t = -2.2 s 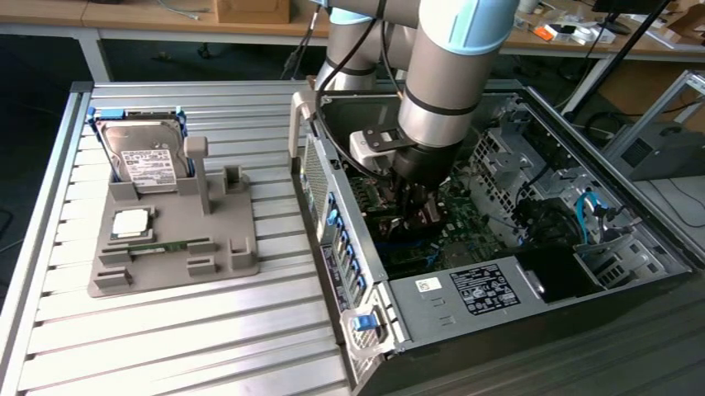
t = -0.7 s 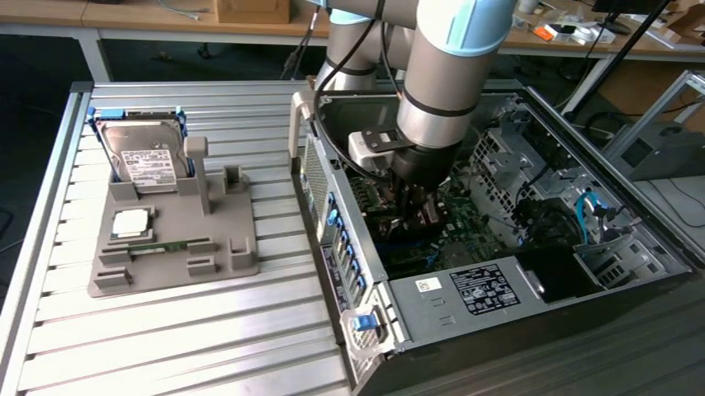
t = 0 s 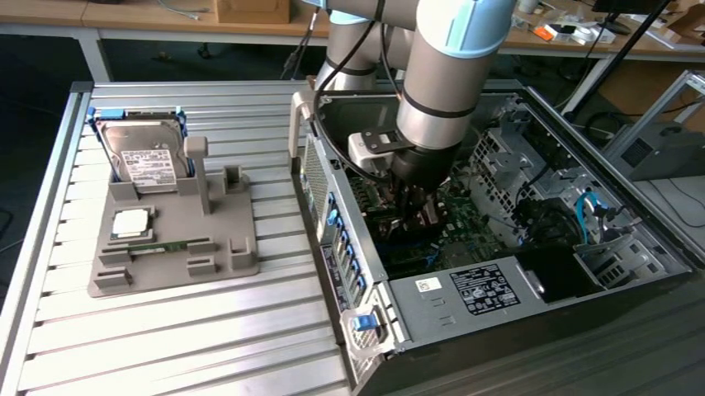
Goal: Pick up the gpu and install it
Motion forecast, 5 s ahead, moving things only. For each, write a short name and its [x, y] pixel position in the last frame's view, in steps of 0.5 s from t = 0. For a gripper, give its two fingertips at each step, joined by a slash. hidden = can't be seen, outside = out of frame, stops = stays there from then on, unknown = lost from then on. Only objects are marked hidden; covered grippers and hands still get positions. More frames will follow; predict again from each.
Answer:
gripper: [398, 223]/[402, 232] [398, 223]/[402, 233] [397, 225]/[401, 234] [397, 225]/[401, 234] [396, 223]/[402, 236] [398, 216]/[405, 233] [400, 198]/[408, 215] [413, 200]/[413, 200] [427, 199]/[427, 199] stops

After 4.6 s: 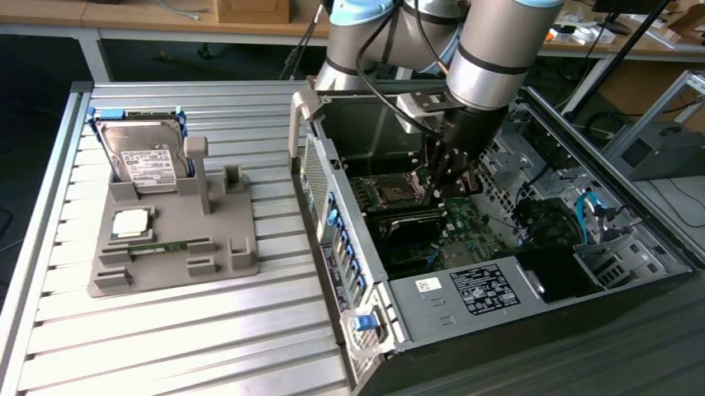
gripper: [432, 201]/[432, 201] [432, 201]/[432, 201] [430, 201]/[430, 201] [425, 202]/[425, 202] [419, 203]/[419, 203] [398, 208]/[399, 208] [384, 213]/[384, 214] [380, 217]/[380, 218] stops

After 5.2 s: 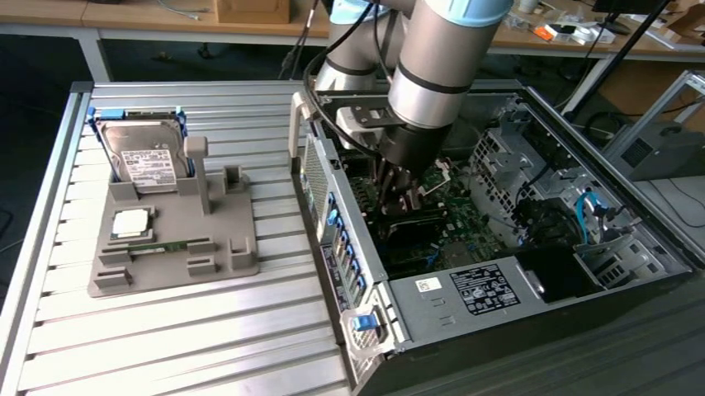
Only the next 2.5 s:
gripper: [380, 217]/[381, 217] [398, 214]/[398, 215] [412, 213]/[412, 213] [427, 212]/[427, 212] [439, 211]/[440, 211] [448, 210]/[448, 210]

